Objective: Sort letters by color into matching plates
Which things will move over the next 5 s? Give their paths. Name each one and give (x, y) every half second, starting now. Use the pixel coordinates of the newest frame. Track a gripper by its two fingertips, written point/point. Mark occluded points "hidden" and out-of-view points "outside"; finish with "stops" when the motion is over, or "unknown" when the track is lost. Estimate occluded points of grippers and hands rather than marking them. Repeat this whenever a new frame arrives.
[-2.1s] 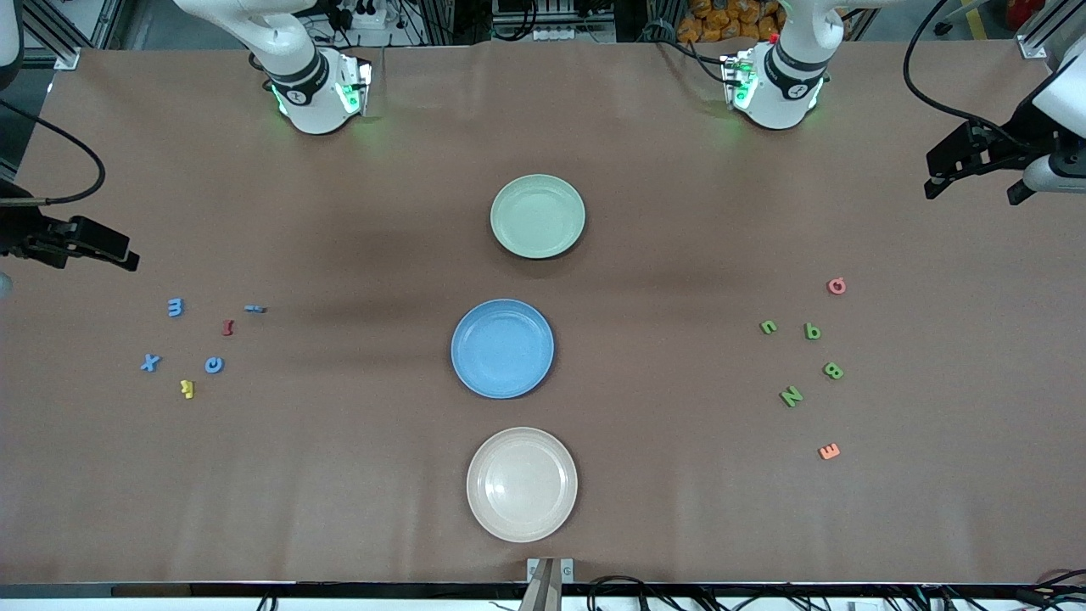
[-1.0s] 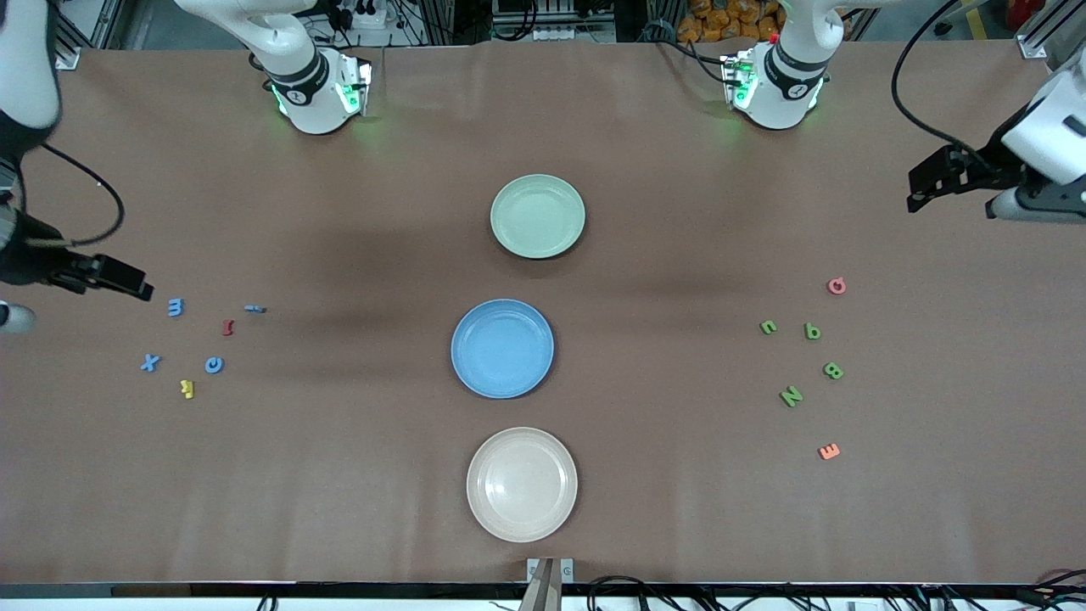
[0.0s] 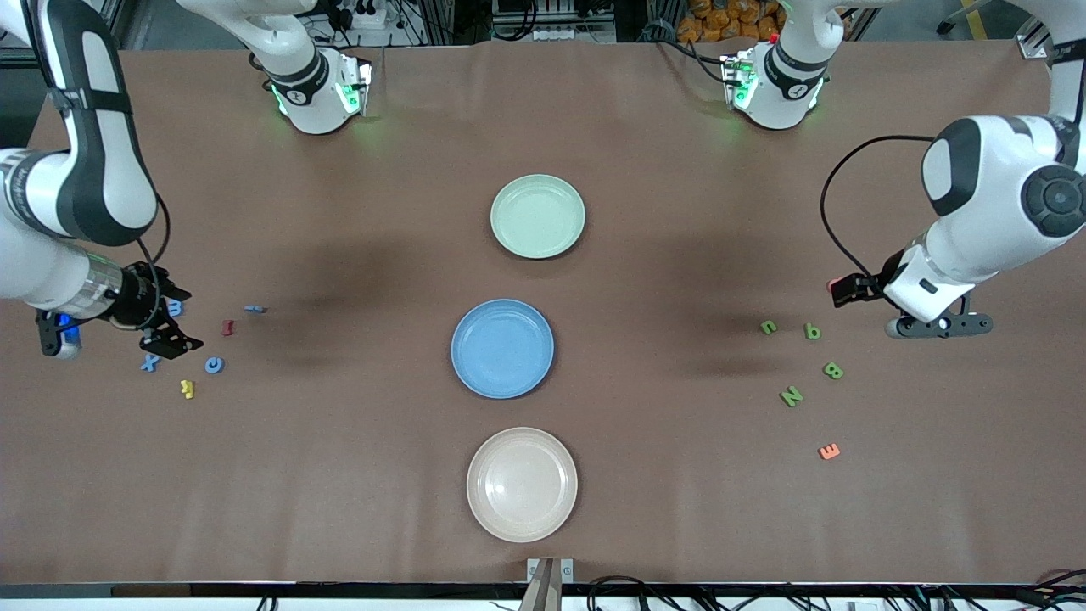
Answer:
robot's left gripper: (838, 304)/(890, 301) (823, 322)/(872, 318) (801, 332)/(847, 329) (799, 336)/(843, 331) (792, 331)/(835, 326) (791, 329)/(834, 324) (801, 333)/(828, 330) (813, 334)/(826, 333) (800, 349)/(813, 348) (730, 338)/(743, 336) (655, 320)/(668, 317)
robot's right gripper: (187, 299)/(197, 344) (227, 300)/(223, 344) (238, 297)/(234, 339) (242, 298)/(238, 337) (245, 296)/(242, 336) (250, 297)/(249, 331) (251, 311)/(252, 316) (253, 312)/(254, 316) (259, 341)/(262, 343) (261, 345)/(266, 345) (298, 345)/(303, 344)

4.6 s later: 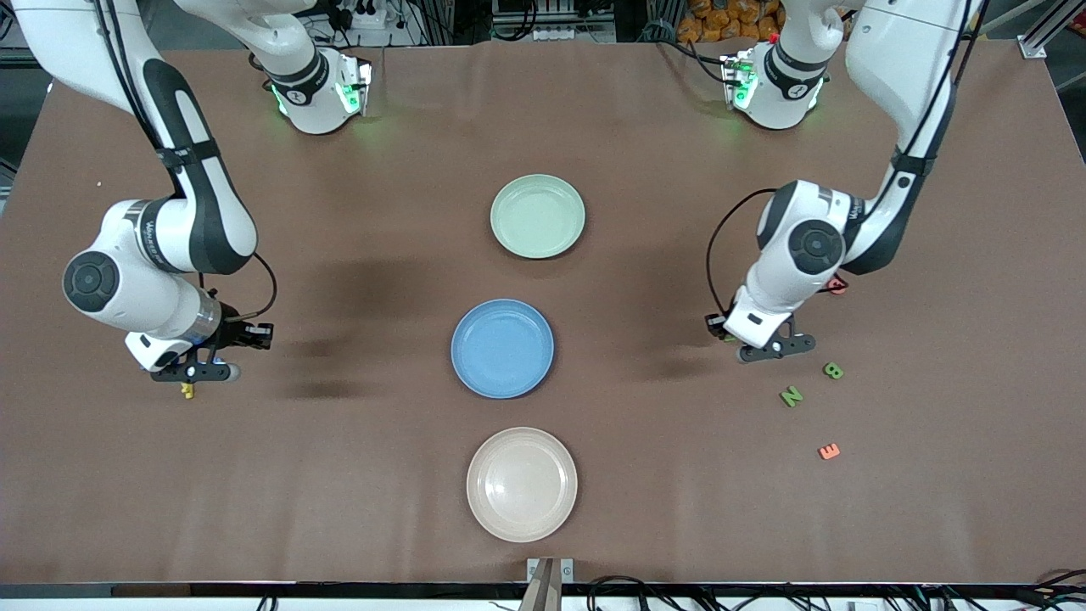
robot's left gripper: (721, 336)/(733, 334) (641, 313)/(653, 310) (565, 259)/(578, 256) (531, 201)/(544, 198) (531, 213)/(569, 201) (566, 255)/(607, 238) (613, 288)/(654, 270) (660, 304)/(700, 283) (706, 320)/(745, 296) (718, 329)/(755, 307) (740, 335)/(777, 314)
robot's right gripper: (261, 344)/(266, 344) (313, 347)/(318, 345) (404, 361)/(408, 358) (461, 353)/(465, 350) (468, 355)/(492, 337) (422, 378)/(462, 352) (333, 408)/(379, 383) (202, 401)/(252, 374) (103, 370)/(154, 347) (114, 355)/(162, 335) (123, 335)/(167, 315)

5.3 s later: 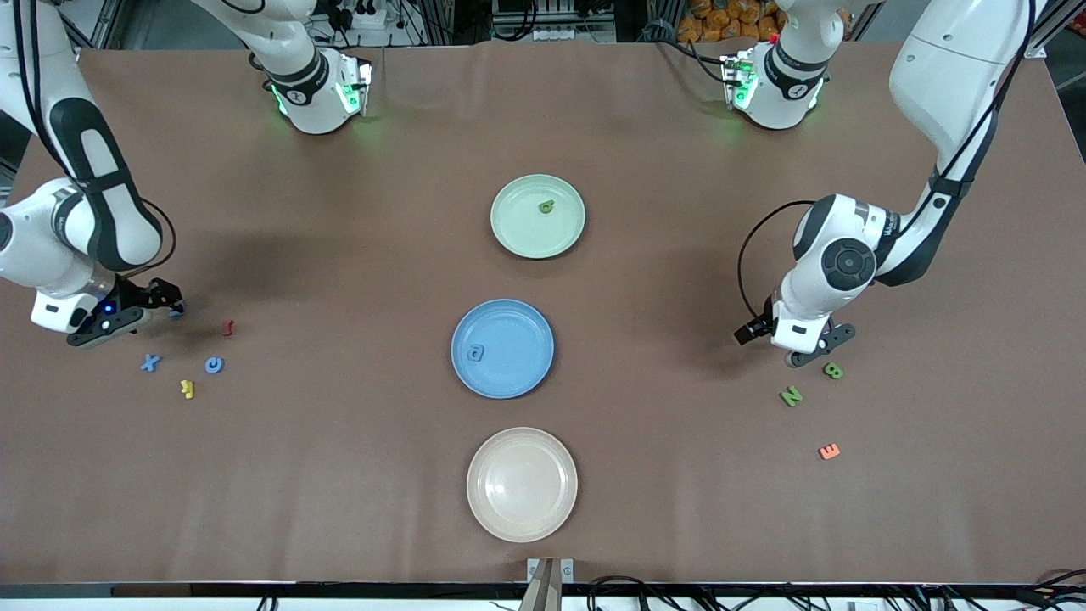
blue letter E: (175, 307) (175, 307) (175, 307) (172, 310) (173, 312) (183, 320) (195, 329) (222, 340) (295, 357) (368, 373) (423, 377)
robot's left gripper: (745, 339)/(782, 318) (743, 341)/(779, 321) (747, 340)/(781, 322) (762, 333)/(773, 326) (748, 327)/(758, 320) (696, 305)/(706, 299) (610, 256)/(620, 250) (534, 221)/(546, 215) (527, 222)/(554, 208) (548, 249)/(584, 226) (627, 322)/(659, 291)
robot's right gripper: (136, 327)/(178, 309) (152, 316)/(192, 301) (154, 312)/(192, 299) (166, 311)/(181, 306) (168, 313)/(183, 308) (172, 319)/(187, 313) (169, 324)/(184, 319) (211, 342)/(226, 338) (269, 359)/(285, 356) (357, 373)/(373, 371) (429, 380)/(445, 378)

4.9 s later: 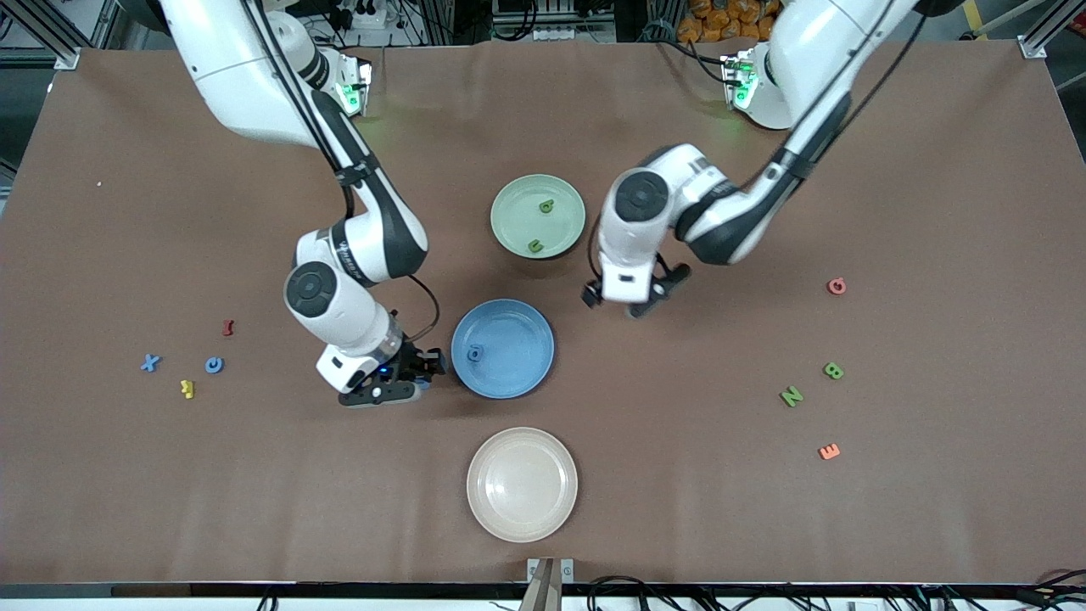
blue letter E: (423, 377) hidden hidden hidden (529, 350) stops
robot's left gripper: (602, 303)/(635, 274) (702, 355)/(735, 325) (761, 377)/(797, 350) (780, 396)/(813, 368) (769, 401)/(802, 373) (775, 402)/(807, 374) (781, 404)/(812, 378) (789, 401)/(801, 391) (782, 393)/(794, 384) (720, 357)/(731, 347) (643, 291)/(655, 281)
robot's right gripper: (415, 380)/(431, 378) (473, 363)/(489, 360) (500, 345)/(516, 341) (482, 353)/(514, 347) (446, 372)/(491, 362) (385, 391)/(431, 380) (275, 401)/(324, 389) (197, 397)/(245, 389) (190, 377)/(234, 375) (189, 368)/(232, 367) (188, 365)/(231, 364)

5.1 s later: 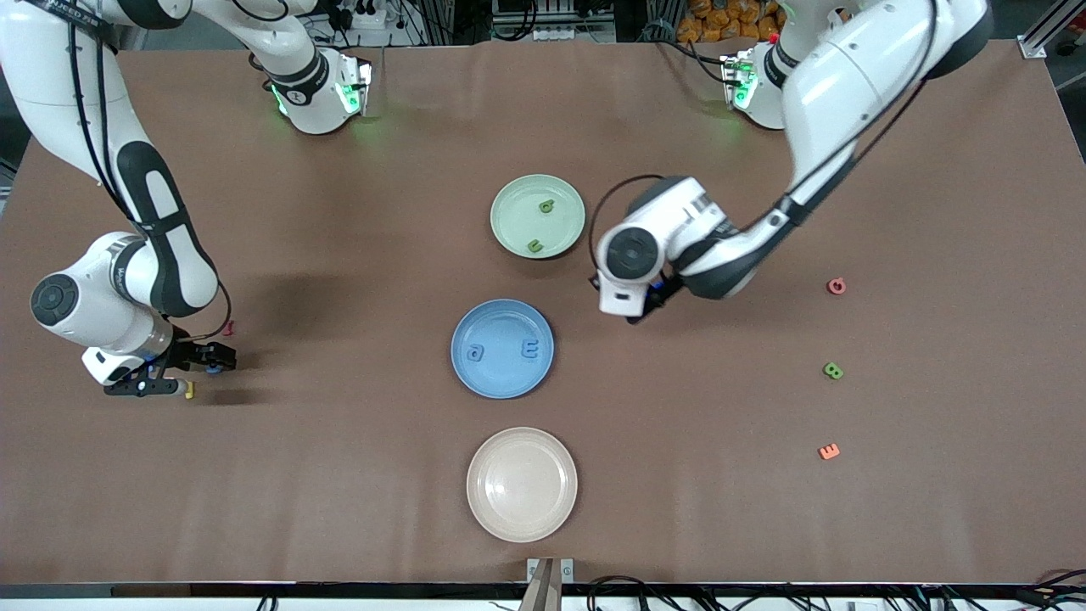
blue letter G: (214, 365) (214, 365) (214, 365) (214, 365) (214, 366) (224, 371) (249, 379) (266, 384) hidden hidden hidden
robot's left gripper: (616, 269)/(628, 259) (550, 198)/(563, 189) (539, 173)/(551, 165) (539, 200)/(551, 191) (528, 204)/(557, 182) (557, 263)/(588, 233) (661, 338)/(691, 304) (742, 366)/(777, 332) (789, 355)/(829, 325) (838, 382)/(872, 353) (840, 374)/(870, 343)
robot's right gripper: (188, 365)/(231, 364) (193, 364)/(234, 364) (197, 365)/(229, 364) (200, 366)/(222, 365) (205, 366)/(221, 366) (214, 371)/(230, 369) (232, 378)/(249, 376) (298, 388)/(315, 387) (393, 382)/(411, 381) (468, 361)/(485, 358) (472, 357)/(500, 352)

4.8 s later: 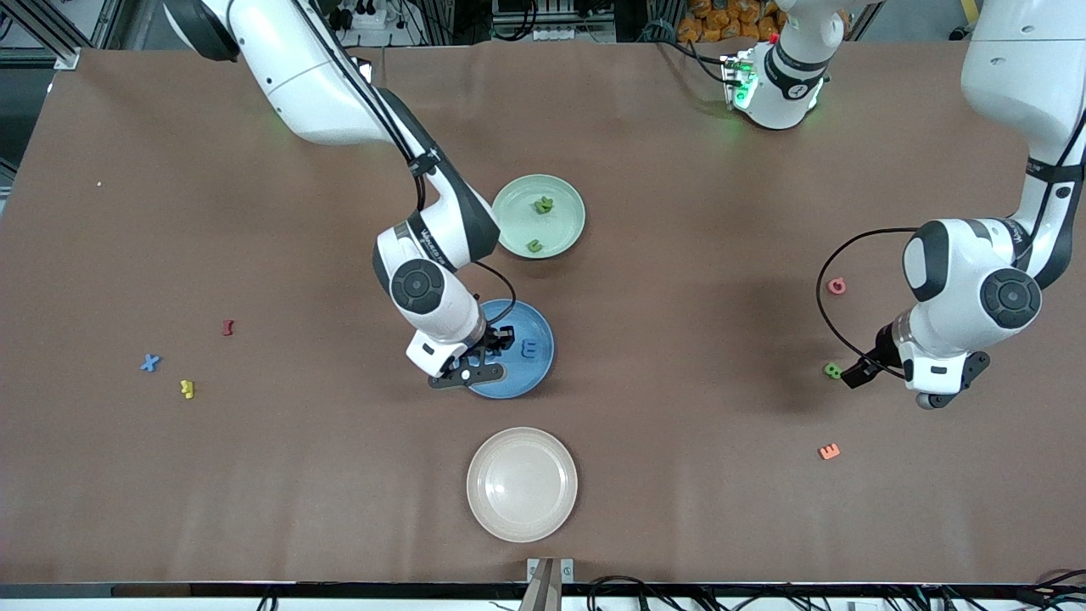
green capital B: (833, 370) hidden hidden (833, 370) (833, 370) (832, 372) (830, 373) (814, 373) (798, 372) hidden hidden
robot's left gripper: (847, 378)/(879, 348) (825, 375)/(852, 342) (833, 387)/(859, 353) (832, 395)/(857, 361) (828, 394)/(853, 361) (825, 393)/(848, 361) (830, 384)/(837, 374) (819, 385)/(826, 376) (766, 364)/(773, 354) (677, 320)/(684, 309) (585, 269)/(591, 258)
robot's right gripper: (480, 354)/(497, 351) (458, 362)/(503, 353) (375, 387)/(423, 374) (243, 398)/(294, 388) (132, 388)/(183, 380) (76, 366)/(125, 361) (90, 368)/(138, 365) (107, 366)/(152, 365) (112, 368)/(157, 368) (120, 365)/(164, 364) (125, 363)/(168, 362)

